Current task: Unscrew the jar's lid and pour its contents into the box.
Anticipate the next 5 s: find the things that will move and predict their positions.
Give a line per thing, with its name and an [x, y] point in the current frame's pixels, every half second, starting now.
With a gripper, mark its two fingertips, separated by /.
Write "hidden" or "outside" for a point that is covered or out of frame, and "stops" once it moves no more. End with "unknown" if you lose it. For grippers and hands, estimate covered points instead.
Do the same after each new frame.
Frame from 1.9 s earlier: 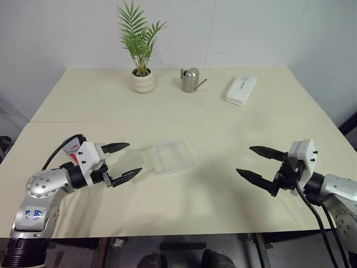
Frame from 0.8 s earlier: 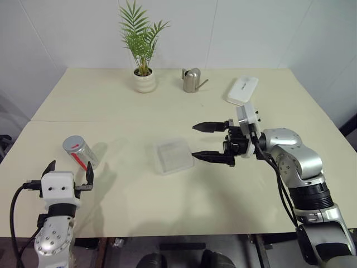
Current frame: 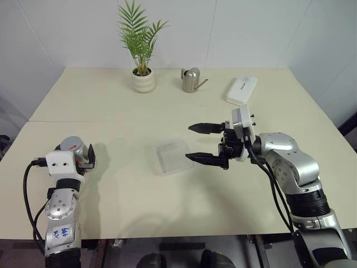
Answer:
silver jar with red stripe: [80, 154] [81, 152] [149, 144] [153, 145] [155, 144] [161, 145] [172, 150] [156, 141] [157, 140] [159, 140] [155, 143]
grey lid with red arrow: [72, 144] [76, 142] [147, 132] [151, 133] [154, 132] [160, 133] [171, 137] [153, 127] [156, 126] [157, 125] [152, 130]
clear plastic box: [172, 156] [172, 156] [168, 157] [166, 158] stops
left gripper: [61, 144]/[91, 143] [66, 142]/[91, 141] [153, 130]/[165, 145] [157, 132]/[166, 147] [159, 132]/[169, 147] [168, 133]/[178, 149] [180, 139]/[189, 157] [163, 128]/[173, 144] [165, 128]/[174, 143] [166, 127]/[175, 142] [162, 131]/[171, 146]
right gripper: [188, 128]/[185, 155] [191, 122]/[186, 148] [153, 106]/[143, 132] [153, 114]/[142, 139] [150, 117]/[140, 138] [151, 121]/[147, 141] [156, 126]/[165, 149] [158, 105]/[163, 137] [152, 107]/[153, 136] [152, 107]/[151, 135] [190, 110]/[188, 135]

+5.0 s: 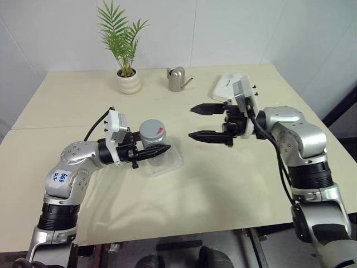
right gripper: [190, 110]/[188, 135] [154, 110]/[149, 138] [155, 109]/[152, 137] [184, 106]/[179, 129] [168, 107]/[162, 131] [146, 109]/[139, 135] [153, 105]/[148, 130] [161, 100]/[157, 125] [146, 110]/[141, 136] [152, 110]/[148, 136] [174, 106]/[171, 130]

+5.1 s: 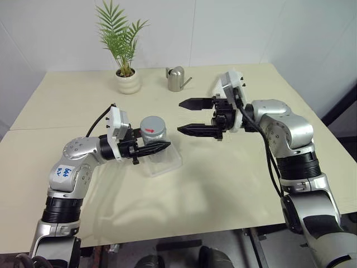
silver jar with red stripe: [155, 140] [155, 141] [156, 141] [156, 143] [146, 139] [140, 133] [143, 125] [147, 115] [157, 117] [158, 119] [136, 105]
grey lid with red arrow: [153, 126] [153, 127] [154, 127] [156, 110] [228, 131] [250, 153] [248, 154] hidden hidden hidden hidden
left gripper: [162, 127]/[171, 143] [162, 129]/[171, 145] [162, 129]/[171, 145] [162, 131]/[171, 146] [152, 127]/[162, 140] [145, 121]/[156, 133] [148, 117]/[158, 124] [152, 116]/[159, 109] [164, 123]/[171, 115] [166, 126]/[172, 122] [138, 104]/[145, 94]
right gripper: [178, 104]/[177, 128] [151, 108]/[149, 134] [148, 113]/[145, 138] [148, 98]/[145, 114] [227, 123]/[217, 129] [246, 135]/[234, 143] [230, 124]/[219, 141] [217, 136]/[208, 155] [210, 141]/[201, 160] [208, 140]/[197, 159] [205, 142]/[196, 161]

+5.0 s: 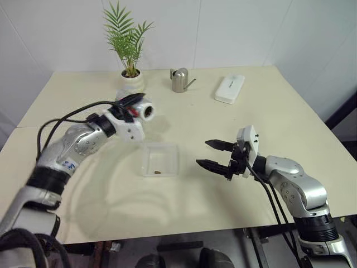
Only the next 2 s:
silver jar with red stripe: [136, 105] [86, 131] [80, 147] [76, 148] [75, 149]
left gripper: [138, 104]/[145, 94] [76, 123]/[98, 124] [62, 136]/[96, 135] [49, 153]/[78, 159] [78, 159]/[97, 181]
right gripper: [205, 142]/[196, 161] [204, 145]/[196, 164] [200, 144]/[194, 165] [204, 144]/[200, 167] [213, 139]/[210, 163]

